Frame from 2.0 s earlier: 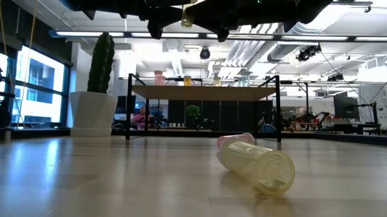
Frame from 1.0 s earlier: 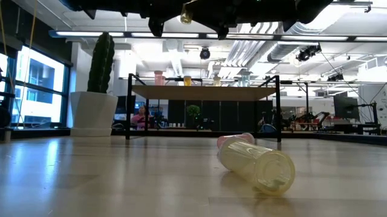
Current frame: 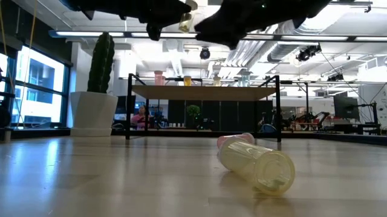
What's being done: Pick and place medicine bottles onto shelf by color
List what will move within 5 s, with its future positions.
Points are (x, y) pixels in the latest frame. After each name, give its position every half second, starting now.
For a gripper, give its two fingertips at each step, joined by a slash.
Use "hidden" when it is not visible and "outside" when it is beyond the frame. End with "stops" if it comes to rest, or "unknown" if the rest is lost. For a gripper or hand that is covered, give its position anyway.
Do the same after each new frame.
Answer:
pale yellow medicine bottle: (188, 16) (187, 25) (188, 34) (189, 38) (190, 38) (190, 38) (193, 39) (197, 40) (204, 42) (216, 45) (222, 51)
robot's left gripper: (190, 16)/(190, 11) (189, 24)/(190, 20) (192, 35)/(192, 33) (192, 35)/(193, 32) (192, 34)/(193, 32) (192, 33)/(193, 31) (192, 34)/(193, 31) (193, 37)/(196, 32) (190, 32)/(194, 27) stops
robot's right gripper: (195, 29)/(196, 37) outside (193, 3)/(193, 11) (191, 20)/(192, 27) (190, 25)/(190, 31) (190, 25)/(190, 30) (190, 26)/(190, 30) (191, 29)/(192, 33) (201, 24)/(202, 28) (217, 9)/(218, 12) (220, 55)/(223, 57)

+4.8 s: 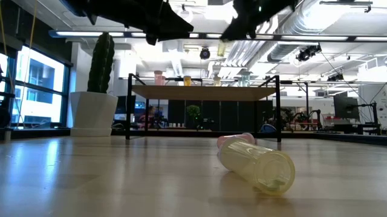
pale yellow medicine bottle: (223, 46) (222, 59) (220, 71) (219, 79) stops
robot's left gripper: (189, 34)/(193, 29) (189, 34)/(193, 29) (189, 34)/(193, 29) (189, 34)/(193, 29) (189, 34)/(193, 29) (189, 35)/(193, 30) (189, 35)/(193, 30) (181, 42)/(183, 35) (156, 59)/(155, 49) (119, 68)/(114, 55) (32, 80)/(22, 62)
robot's right gripper: (220, 39)/(222, 41) (218, 68)/(220, 69) (217, 72)/(219, 74) (217, 74)/(219, 75) (216, 72)/(219, 75) (217, 73)/(220, 75) (216, 69)/(219, 71) (221, 45)/(224, 48) (228, 39)/(229, 44) (230, 20)/(228, 28) (228, 18)/(226, 25)

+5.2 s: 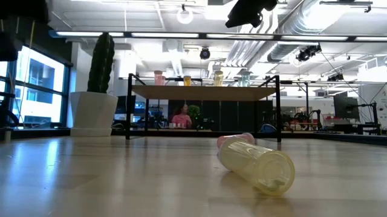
amber medicine bottle: hidden hidden hidden hidden hidden (27, 129) (138, 66) (181, 33) hidden hidden hidden
robot's left gripper: outside outside outside outside outside (24, 141)/(13, 142) (146, 75)/(142, 79) (193, 19)/(191, 27) outside outside outside
robot's right gripper: (228, 18)/(226, 25) (226, 16)/(225, 24) (226, 15)/(224, 23) (225, 14)/(224, 22) (223, 12)/(222, 20) (225, 6)/(224, 18) (232, 4)/(232, 19) outside/(236, 15) outside outside/(211, 4) outside

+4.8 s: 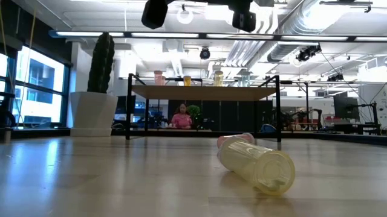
amber medicine bottle: hidden hidden (215, 1) (219, 17) (226, 38) (231, 38) (227, 28) (229, 30) (228, 33) (227, 36) (214, 39)
robot's left gripper: outside outside outside/(206, 1) outside/(195, 7) (207, 16)/(214, 18) (218, 31)/(224, 25) (222, 27)/(227, 19) (222, 26)/(227, 19) (223, 25)/(226, 21) (222, 28)/(225, 24) (210, 33)/(213, 30)
robot's right gripper: outside/(209, 0) outside outside/(210, 2) (218, 15)/(219, 24) (234, 50)/(232, 53) (240, 50)/(236, 52) (235, 39)/(231, 42) (237, 42)/(234, 45) (238, 42)/(234, 45) (239, 42)/(234, 47) (243, 31)/(238, 38)

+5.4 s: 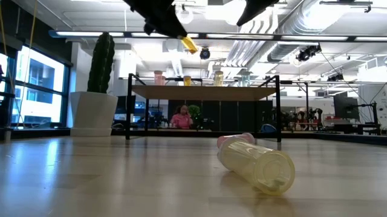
amber medicine bottle: (188, 43) (175, 34) (179, 50) (184, 65) (187, 77) stops
robot's left gripper: (184, 37)/(187, 35) (170, 31)/(173, 28) (176, 35)/(179, 33) (183, 65)/(186, 63) (185, 72)/(188, 71) (182, 75)/(185, 74) stops
robot's right gripper: (241, 21)/(238, 25) (242, 26)/(240, 30) (242, 26)/(240, 31) stops

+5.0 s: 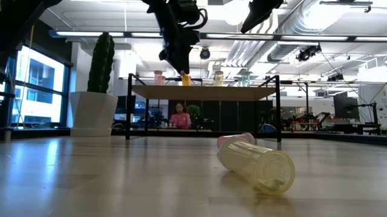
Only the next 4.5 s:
robot's left gripper: (182, 74)/(186, 73) (184, 74)/(189, 72) (180, 71)/(184, 70) (179, 61)/(182, 59) (189, 51)/(192, 48) (210, 58)/(213, 54) (216, 71)/(220, 66) (218, 69)/(222, 62) stops
robot's right gripper: (244, 28)/(242, 33) (244, 28)/(242, 33) (244, 28)/(242, 33) (258, 23)/(257, 29) (303, 41)/(300, 47) (358, 51)/(349, 60) outside outside outside outside

